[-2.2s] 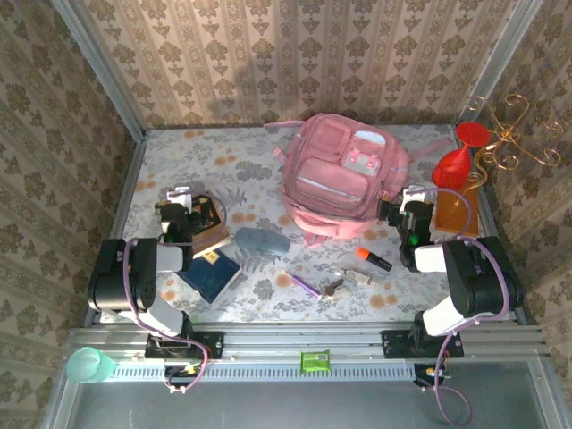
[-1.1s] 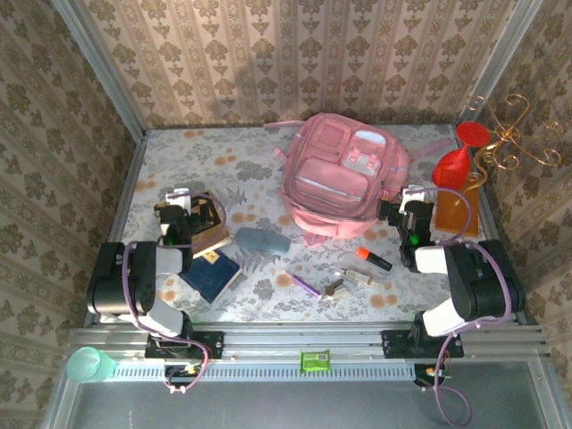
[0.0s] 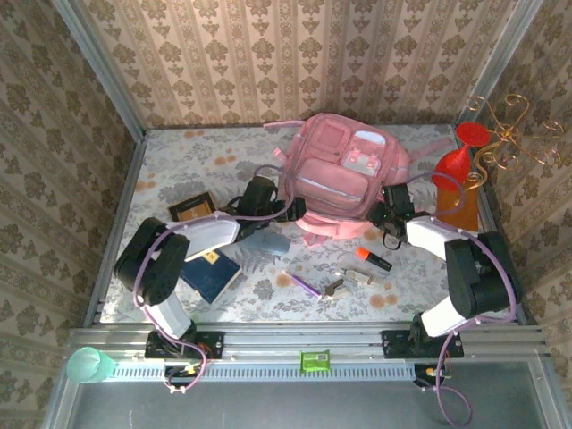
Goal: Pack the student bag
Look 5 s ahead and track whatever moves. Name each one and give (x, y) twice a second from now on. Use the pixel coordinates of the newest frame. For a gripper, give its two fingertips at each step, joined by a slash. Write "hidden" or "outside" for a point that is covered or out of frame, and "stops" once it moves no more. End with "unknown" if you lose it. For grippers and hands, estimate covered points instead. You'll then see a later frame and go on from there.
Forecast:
pink backpack: (341, 175) (329, 173) (316, 171) (307, 169) (305, 168) (302, 166) (298, 166) (295, 166) stops
robot's left gripper: (278, 206)/(302, 204) (287, 204)/(299, 202) (255, 181)/(256, 181) (248, 176)/(249, 175) (248, 174)/(249, 174) (236, 163)/(245, 161) (233, 178)/(246, 178) (288, 227)/(297, 234) (303, 212)/(309, 216) (300, 203)/(304, 205) (305, 198)/(308, 201)
robot's right gripper: (374, 214)/(385, 221) (351, 212)/(354, 214) (302, 206)/(314, 211) (351, 194)/(374, 205) (348, 192)/(364, 206) (351, 195)/(352, 196) (340, 194)/(340, 195) (332, 182)/(332, 183) stops

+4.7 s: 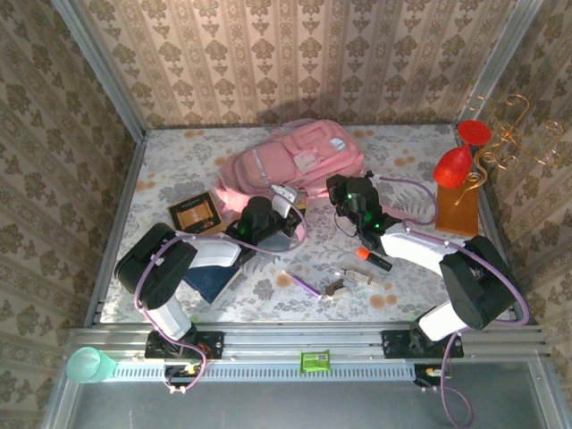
pink backpack: (291, 166) (291, 166) (291, 166) (291, 166) (293, 168) (294, 168) (295, 168) (296, 168) (297, 169) (303, 169) (303, 169)
robot's left gripper: (301, 202)/(305, 204) (306, 197)/(309, 199) (304, 196)/(309, 199) (304, 200)/(304, 200) (298, 207)/(298, 207) (296, 211)/(296, 211) (278, 211)/(278, 211) (267, 213)/(267, 213) (263, 217)/(263, 217) (252, 213)/(252, 213) (269, 218)/(269, 218)
robot's right gripper: (329, 179)/(329, 180) (329, 178)/(329, 179) (329, 182)/(329, 183) (330, 186)/(330, 186) (335, 193)/(335, 194) (335, 194)/(335, 194) (335, 195)/(335, 195) (337, 195)/(337, 196) (337, 199)/(337, 199) (350, 195)/(351, 195) (354, 182)/(364, 187)

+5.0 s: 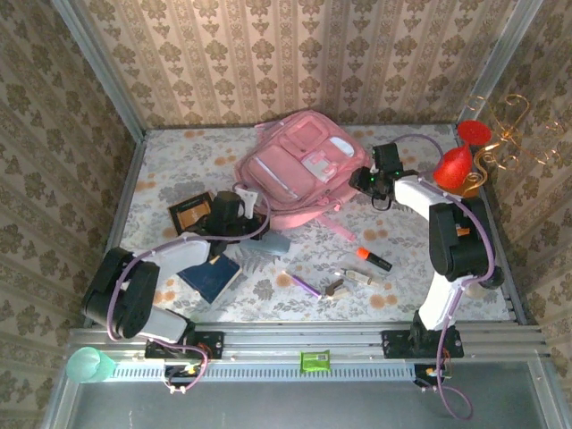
pink backpack: (303, 169) (305, 170) (307, 170) (310, 171) (316, 171) stops
robot's left gripper: (269, 219)/(269, 219) (277, 215)/(277, 215) (274, 217)/(274, 217) (247, 206)/(247, 206) (255, 207)/(262, 209) (274, 212)/(285, 218) (281, 215)/(286, 218) (277, 214)/(278, 214) (274, 213)/(274, 213) (280, 215)/(280, 215) (300, 213)/(300, 213)
robot's right gripper: (354, 182)/(365, 187) (316, 201)/(337, 212) (317, 212)/(318, 212) (331, 212)/(332, 212) (345, 206)/(345, 206) (344, 207)/(345, 207) (344, 208)/(345, 208) (344, 205)/(345, 205) (344, 201)/(345, 201) (350, 191)/(362, 194) (334, 207)/(356, 219)

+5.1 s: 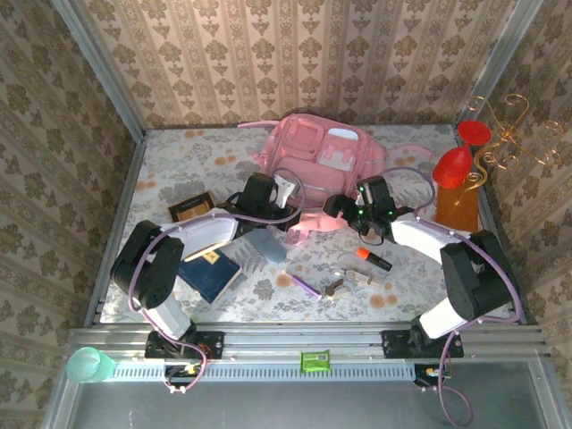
robot's left gripper: (301, 214)/(301, 214) (295, 213)/(295, 213) (284, 206)/(284, 206) (290, 217)/(297, 221) (303, 209)/(316, 216) (301, 208)/(312, 214) (302, 211)/(303, 212) (293, 212)/(293, 212) (292, 211)/(292, 211) (311, 212)/(311, 212) (312, 216)/(312, 216)
robot's right gripper: (328, 209)/(348, 221) (342, 206)/(342, 206) (356, 200)/(356, 200) (357, 199)/(358, 200) (356, 200)/(356, 200) (353, 200)/(354, 201) (353, 201)/(354, 201) (355, 202)/(355, 202) (358, 194)/(358, 194) (354, 197)/(374, 207) (339, 217)/(349, 224)

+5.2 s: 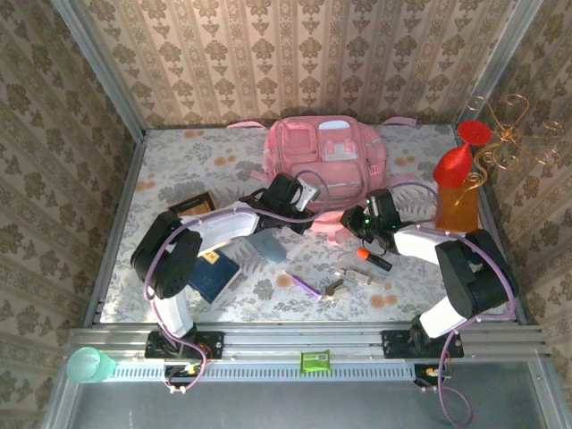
robot's left gripper: (312, 219)/(312, 219) (315, 221)/(315, 221) (315, 221)/(317, 221) (316, 220)/(319, 221) (318, 220)/(318, 220) (308, 218)/(308, 218) (309, 219)/(309, 219) (300, 217)/(300, 217) (302, 218)/(302, 218) (305, 224)/(305, 224) (306, 227)/(306, 227)
robot's right gripper: (343, 219)/(346, 222) (343, 218)/(344, 219) (342, 218)/(344, 219) (343, 217)/(344, 219) (346, 218)/(348, 219) (359, 215)/(361, 216) (355, 216)/(356, 217) (353, 218)/(354, 219) (351, 215)/(359, 220) (346, 205)/(364, 212) (333, 209)/(347, 216)

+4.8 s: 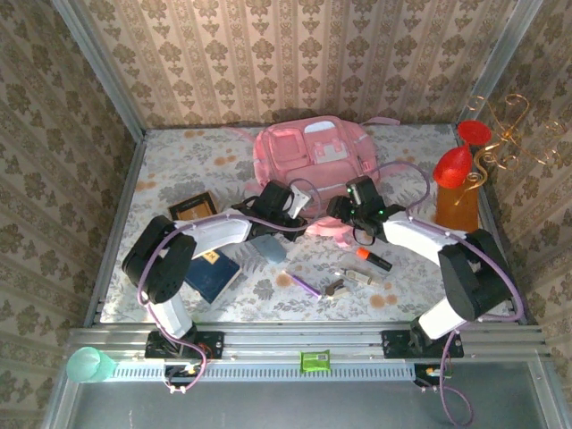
robot's left gripper: (306, 226)/(306, 226) (306, 229)/(306, 229) (306, 230)/(306, 230) (306, 230)/(306, 230) (305, 234)/(306, 235) (304, 234)/(308, 236) (303, 231)/(310, 234) (297, 223)/(298, 224) (276, 216)/(277, 216) (281, 215)/(283, 216) (287, 219)/(289, 220)
robot's right gripper: (333, 208)/(348, 214) (335, 209)/(347, 216) (338, 213)/(349, 221) (337, 215)/(346, 222) (340, 216)/(340, 217) (338, 217)/(339, 217) (337, 217)/(338, 217) (342, 219)/(343, 219) (359, 214)/(360, 215) (365, 199)/(366, 200) (362, 207)/(381, 214)

